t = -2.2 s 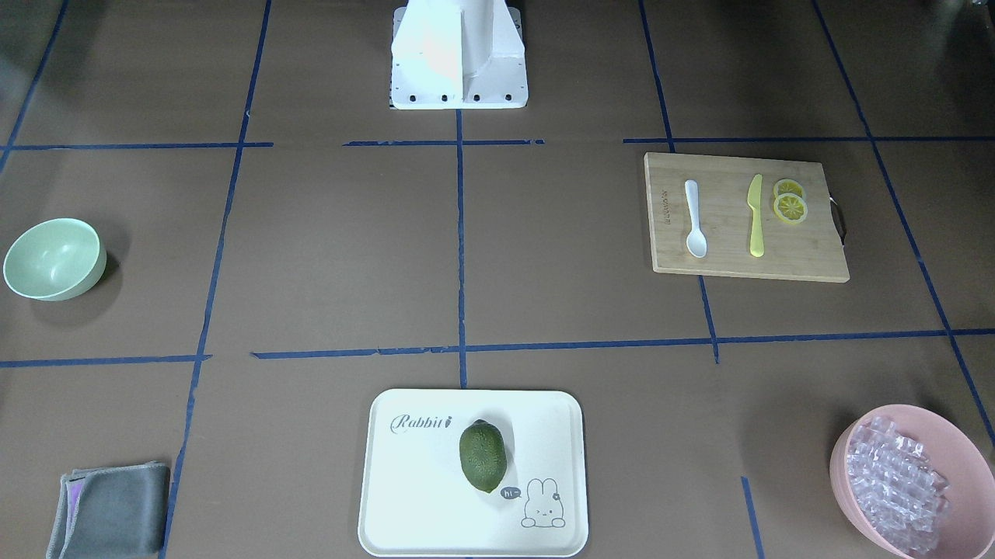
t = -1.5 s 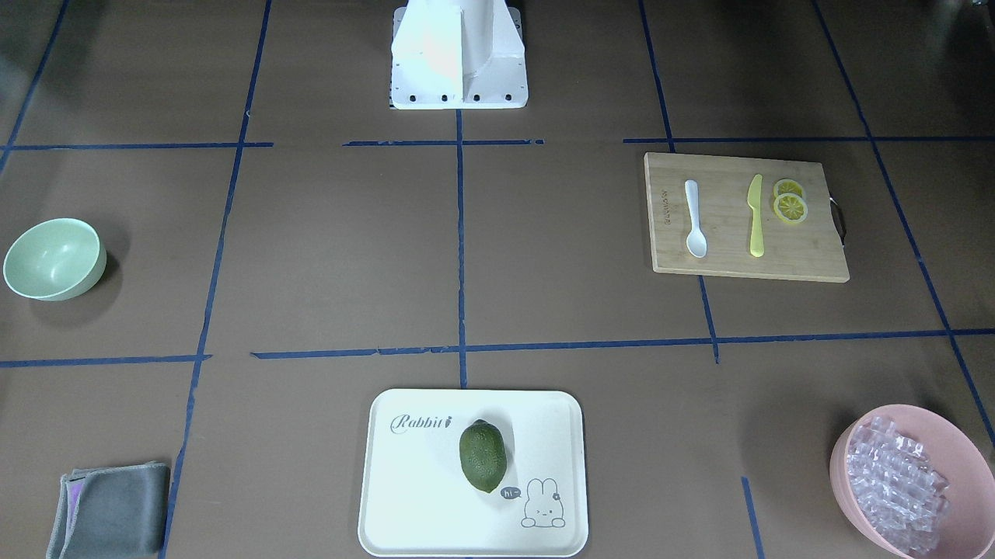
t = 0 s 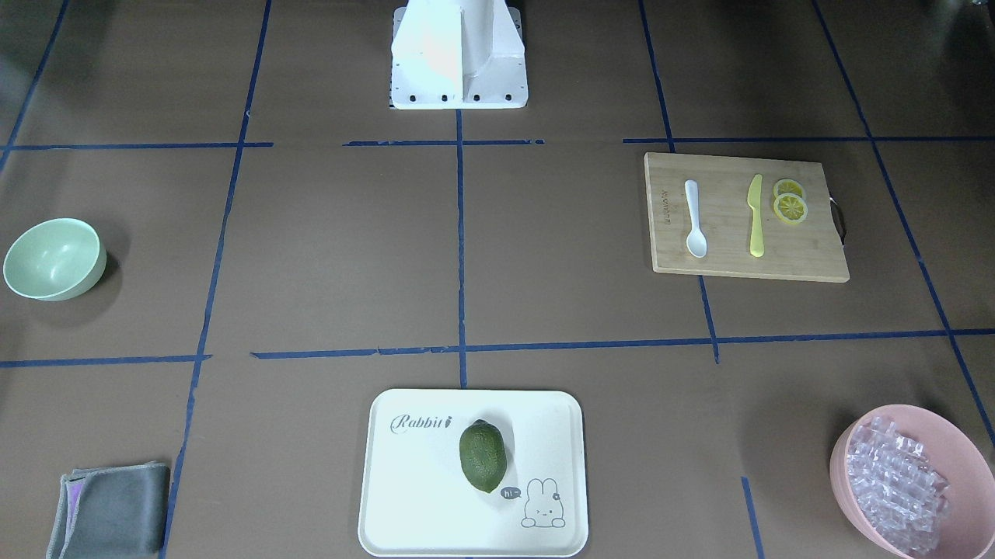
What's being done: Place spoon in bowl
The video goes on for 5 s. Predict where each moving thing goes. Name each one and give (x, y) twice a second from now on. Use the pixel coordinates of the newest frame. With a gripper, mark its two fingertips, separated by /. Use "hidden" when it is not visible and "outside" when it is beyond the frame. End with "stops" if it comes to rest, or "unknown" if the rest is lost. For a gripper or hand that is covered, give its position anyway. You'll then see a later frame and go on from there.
mint green bowl: (54, 259) (54, 259) (54, 259) (54, 259) (56, 259) (58, 259) (73, 258) (164, 247) (255, 237) (350, 234) (447, 236)
robot's right gripper: outside outside outside (21, 254)/outside (41, 259)/outside (43, 261)/(4, 263) (35, 262)/(31, 262) (73, 252)/(69, 252) (224, 236)/(221, 235) (375, 217)/(372, 217) (438, 228)/(435, 228)

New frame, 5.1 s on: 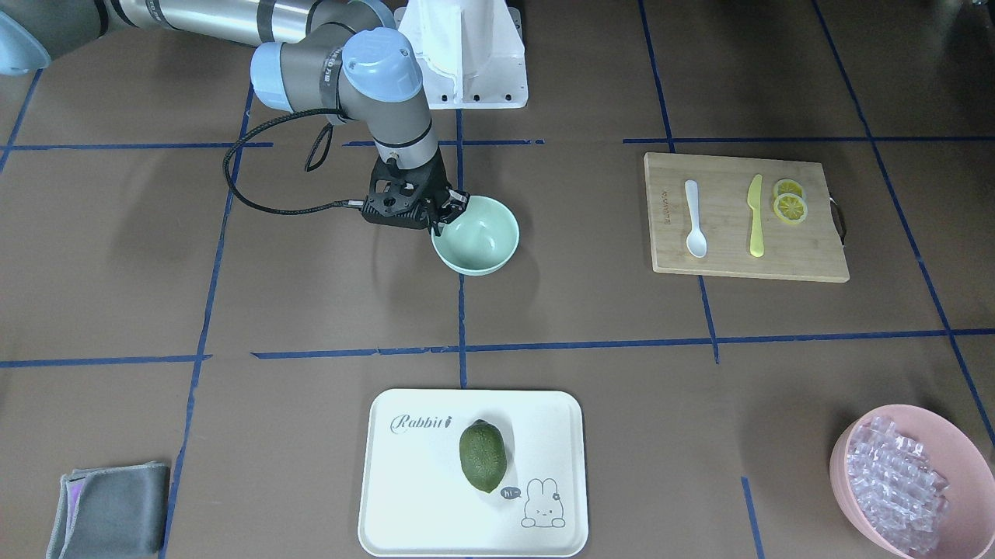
robot's left gripper: outside outside outside outside/(990, 192) (883, 185)/(825, 181) (777, 204)/(724, 203) (737, 226)/(689, 225) (724, 225)/(681, 224) (717, 223)/(679, 222) (706, 224)/(686, 223) (699, 220)/(690, 220)
robot's right gripper: (440, 230)/(437, 229) (430, 231)/(427, 230) (444, 226)/(416, 222) (427, 217)/(372, 210) (336, 228)/(274, 226) (225, 242)/(156, 247) (131, 245)/(57, 255) (120, 246)/(45, 256) stops

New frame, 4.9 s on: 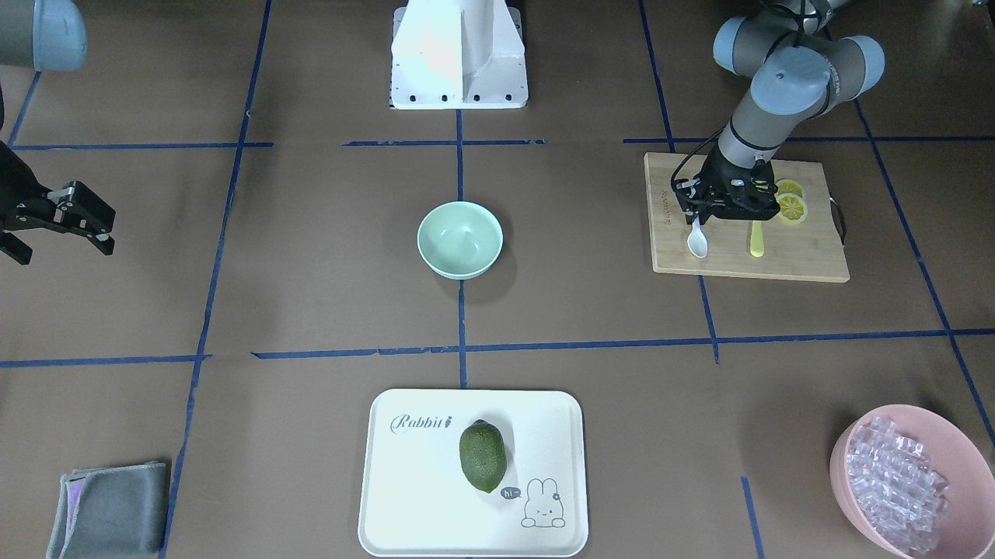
white plastic spoon: (695, 222) (685, 200) (610, 196) (492, 204) (475, 214) (464, 224) (455, 232) stops
robot's left gripper: (700, 222)/(689, 222) (695, 199)/(687, 199) (625, 180)/(615, 180) (492, 196)/(483, 197) (467, 206)/(458, 207) (471, 203)/(446, 206) (490, 197)/(436, 201) (584, 190)/(527, 189) (771, 215)/(708, 207) (973, 230)/(905, 217) outside
robot's right gripper: (114, 247)/(38, 257) (114, 247)/(38, 256) (101, 245)/(25, 254) (96, 243)/(21, 251) (94, 243)/(19, 251) (92, 244)/(17, 252) (89, 244)/(13, 252) (24, 241)/outside outside outside outside

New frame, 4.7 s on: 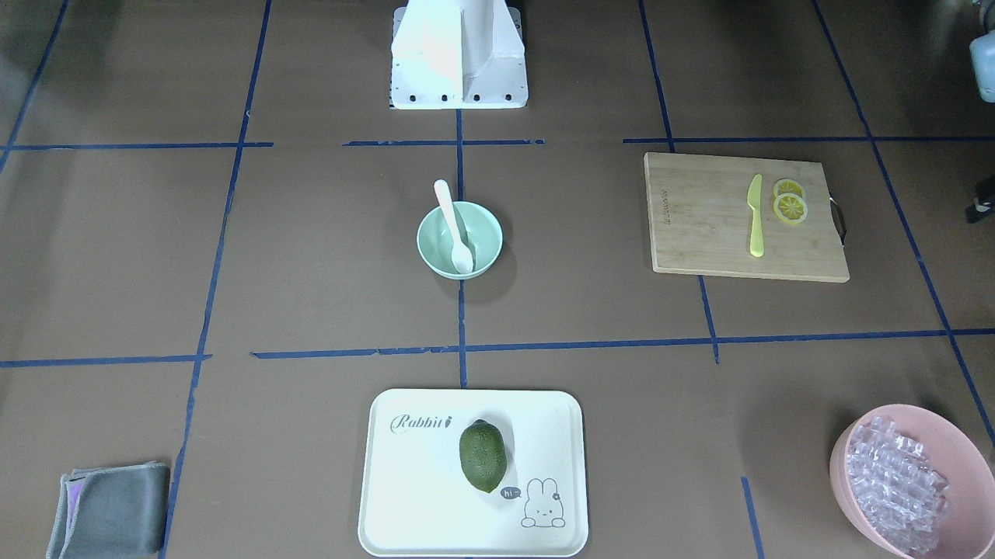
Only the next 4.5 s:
robot's left gripper: outside/(969, 218) outside outside outside stops

